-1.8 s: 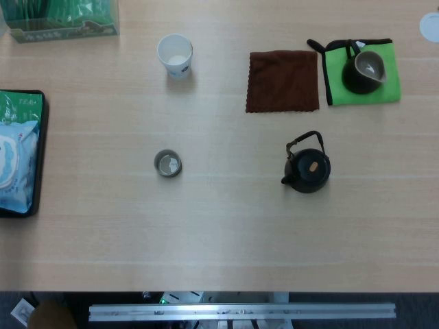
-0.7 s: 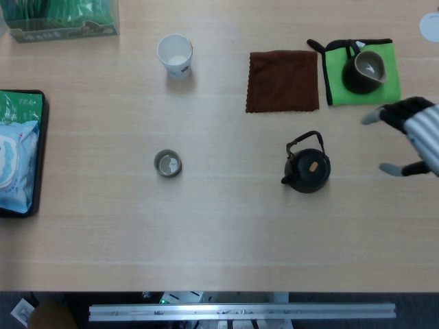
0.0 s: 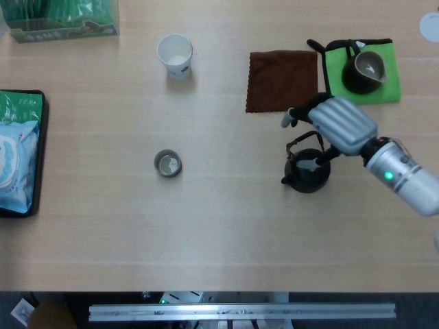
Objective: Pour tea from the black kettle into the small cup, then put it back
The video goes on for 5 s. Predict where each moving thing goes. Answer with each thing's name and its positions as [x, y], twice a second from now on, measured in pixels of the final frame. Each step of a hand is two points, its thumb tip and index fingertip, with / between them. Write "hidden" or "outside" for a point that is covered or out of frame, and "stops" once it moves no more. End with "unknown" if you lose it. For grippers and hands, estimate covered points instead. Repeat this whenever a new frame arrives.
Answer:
black kettle: [307, 169] [307, 169] [307, 169] [308, 170] [309, 171] [309, 171] [309, 171] [312, 176] [320, 193] [311, 166] [323, 154]
right robot hand: [298, 164]/[283, 125] [295, 174]/[281, 137] [301, 185]/[287, 147] [320, 205]/[304, 165] [331, 211]/[320, 176] [331, 218]/[318, 184] [333, 228]/[319, 190] [330, 220]/[319, 190] [320, 201]/[322, 186] [315, 186]/[317, 166] [309, 173]/[327, 150]

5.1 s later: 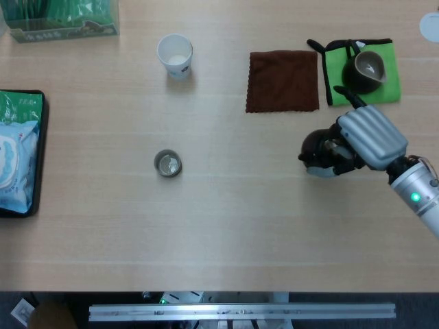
black kettle: [325, 152] [324, 156] [338, 152] [346, 145] [355, 133] [360, 131] [364, 131] [369, 131] [372, 130] [375, 129] [379, 127]
small grey teacup: [167, 163] [167, 163] [167, 163] [167, 163] [167, 163] [167, 163] [167, 163] [167, 163] [167, 165] [178, 162] [199, 158]
left robot hand: outside outside outside outside [82, 180]/[93, 135] [129, 179]/[142, 141] [153, 178]/[166, 145] [162, 179]/[176, 147] [160, 178]/[172, 150] [170, 175]/[182, 147] [191, 171]/[202, 143]
right robot hand: [308, 170]/[329, 147] [316, 152]/[336, 145] [327, 143]/[343, 142] [335, 137]/[350, 136] [346, 124]/[364, 125] [351, 121]/[368, 121] [355, 121]/[372, 119] [360, 120]/[377, 120] [364, 120]/[380, 121] [367, 119]/[383, 119] [371, 117]/[388, 118]

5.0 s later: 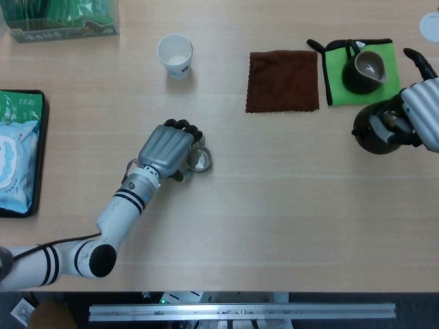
black kettle: [379, 127] [383, 127] [377, 127] [353, 130] [326, 133] [290, 134] [255, 132] [235, 129] [226, 126] [226, 124] [228, 122]
left robot hand: [191, 171]/[202, 143] [194, 170]/[206, 142] [185, 164]/[201, 117] [141, 147]/[152, 93] [81, 153]/[81, 95] [68, 170]/[66, 111] [57, 179]/[53, 119] [50, 180]/[43, 119] [44, 179]/[34, 118] stops
right robot hand: [371, 117]/[388, 118] [375, 117]/[392, 117] [369, 117]/[385, 118] [342, 121]/[358, 120] [313, 125]/[329, 124] [273, 129]/[288, 126] [235, 131]/[250, 126] [212, 131]/[227, 125] [199, 136]/[215, 128] stops

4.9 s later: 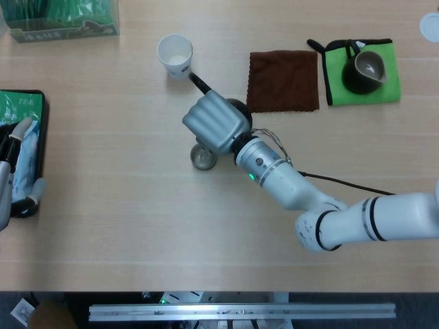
black kettle: [228, 123] [229, 121] [230, 121] [229, 125] [233, 132] [268, 140] [295, 145] [301, 149] [301, 151] [299, 151] [297, 151]
left robot hand: [42, 180]/[31, 119] [43, 180]/[31, 119] [43, 179]/[32, 119] [44, 179]/[33, 119] [46, 179]/[35, 118] [48, 179]/[40, 118] [51, 181]/[43, 120] [54, 183]/[46, 121] [55, 184]/[49, 123] stops
right robot hand: [198, 138]/[211, 128] [198, 137]/[212, 127] [199, 137]/[213, 127] [202, 137]/[216, 127] [209, 134]/[225, 129] [247, 137]/[261, 132] [276, 142]/[290, 138] [283, 147]/[296, 142] [286, 149]/[298, 143] [281, 163]/[295, 144] [281, 169]/[292, 145]

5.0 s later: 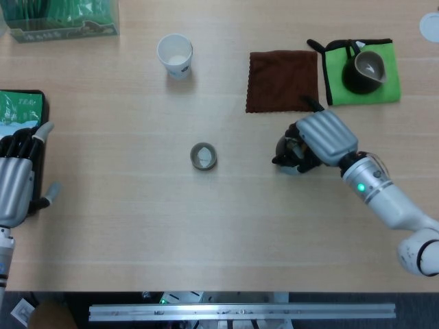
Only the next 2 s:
left robot hand: [58, 184]/[52, 124] [58, 183]/[52, 123] [57, 182]/[52, 123] [44, 179]/[37, 119] [34, 176]/[25, 116]
right robot hand: [281, 169]/[292, 145] [281, 171]/[285, 139] [282, 175]/[276, 104] [331, 159]/[318, 89] [370, 147]/[351, 77]

